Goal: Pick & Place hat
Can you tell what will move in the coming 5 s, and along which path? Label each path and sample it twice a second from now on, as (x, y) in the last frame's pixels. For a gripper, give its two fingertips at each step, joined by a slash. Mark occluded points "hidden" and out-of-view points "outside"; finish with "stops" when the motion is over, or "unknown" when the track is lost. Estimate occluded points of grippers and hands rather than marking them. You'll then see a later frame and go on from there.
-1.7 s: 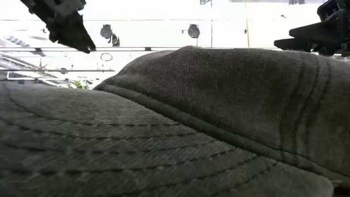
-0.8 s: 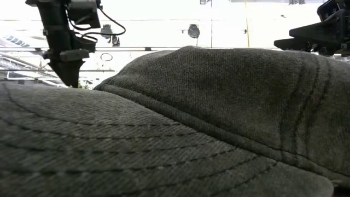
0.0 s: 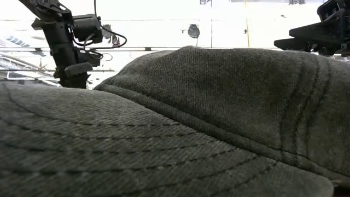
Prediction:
grey baseball cap: hidden hidden hidden (104, 76) (124, 56) (169, 49) (201, 45) (218, 41) (225, 38) (225, 35) (222, 36)
robot's left gripper: (82, 103)/(88, 103) (82, 108)/(87, 109) (87, 105)/(87, 105) (107, 61)/(107, 61) (131, 44)/(131, 44) (166, 37)/(166, 37) (196, 32)/(196, 32) (216, 25)/(216, 25) (220, 27)/(220, 26) (220, 26)/(220, 26) (215, 28)/(215, 28)
robot's right gripper: (290, 47)/(277, 55) (290, 47)/(277, 55) (290, 47)/(277, 55) (290, 46)/(277, 57) (289, 42)/(278, 60) (288, 34)/(278, 55) (278, 40)/(273, 58) (269, 51)/(271, 65) (258, 27)/(260, 40) (242, 11)/(243, 30) (239, 2)/(237, 25)

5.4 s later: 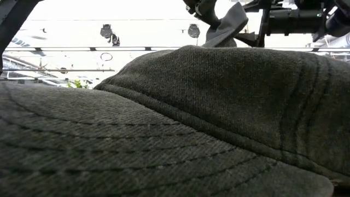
grey baseball cap: (224, 34) (231, 38) (237, 43) (244, 50) (249, 65) hidden (246, 63) (252, 68) hidden hidden hidden
robot's left gripper: (219, 24)/(219, 24) (217, 26)/(217, 26) (211, 16)/(213, 16) (200, 20)/(202, 19) (201, 21)/(203, 20) (200, 22)/(202, 22) stops
robot's right gripper: (230, 12)/(229, 34) (230, 15)/(229, 19) (233, 16)/(233, 16) (238, 26)/(238, 26) (254, 53)/(254, 53) (258, 57)/(258, 57) (240, 38)/(240, 38) (246, 48)/(246, 48) (253, 49)/(253, 49) (260, 56)/(260, 56) (254, 69)/(254, 69)

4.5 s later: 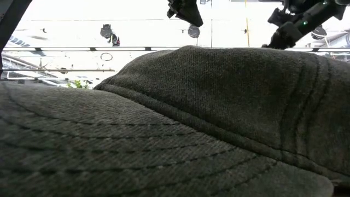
robot's right gripper: (260, 56)/(260, 56) (254, 69)/(254, 69) (257, 79)/(257, 79) (260, 80)/(261, 79) (258, 80)/(262, 73) (251, 62)/(258, 60) (271, 86)/(271, 86) (284, 86)/(284, 86) (275, 104)/(275, 104) (272, 85)/(272, 85) (255, 83)/(255, 83)

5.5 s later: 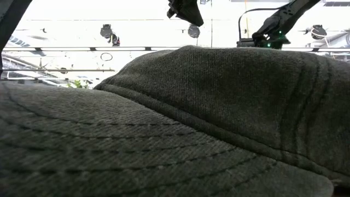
robot's right gripper: (264, 107)/(264, 107) (248, 97)/(248, 97) (273, 95)/(273, 95) (265, 76)/(265, 76) (281, 89)/(281, 89) (291, 98)/(291, 98) (292, 91)/(292, 91) (273, 85)/(273, 85) (277, 116)/(277, 116) (264, 84)/(264, 84) (277, 109)/(277, 109)

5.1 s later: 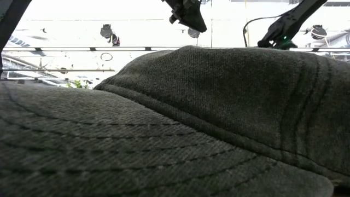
robot's left gripper: (203, 29)/(206, 28) (203, 29)/(205, 27) (203, 29)/(205, 27) (203, 29)/(205, 27) (189, 12)/(190, 10) (159, 33)/(160, 31) (96, 86)/(99, 87) (91, 102)/(101, 98) (87, 119)/(102, 112) (101, 116)/(113, 106) (109, 110)/(120, 99)
robot's right gripper: (281, 113)/(281, 113) (279, 105)/(279, 105) (271, 99)/(271, 99) (275, 107)/(275, 107) (245, 61)/(245, 61) (237, 53)/(237, 53) (234, 50)/(234, 51) stops

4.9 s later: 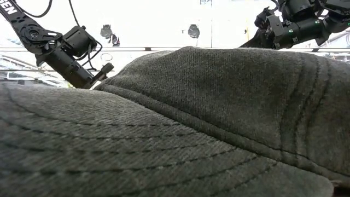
grey baseball cap: hidden hidden hidden hidden hidden (155, 67) (164, 43) (178, 21) (181, 6) (180, 0) (179, 0)
robot's left gripper: (109, 110)/(120, 100) (104, 121)/(117, 110) (116, 121)/(127, 110) (124, 115)/(133, 103) (136, 95)/(136, 94) (133, 50)/(133, 50) (135, 23)/(135, 23) outside outside outside outside
robot's right gripper: (234, 51)/(234, 54) (234, 51)/(234, 53) (234, 51)/(234, 53) (234, 50)/(233, 52) (234, 50)/(233, 52) (233, 50)/(233, 52) (224, 48)/(224, 50) (210, 34)/(209, 42) (212, 4)/(204, 23) (210, 12)/(203, 30) outside/(204, 15)

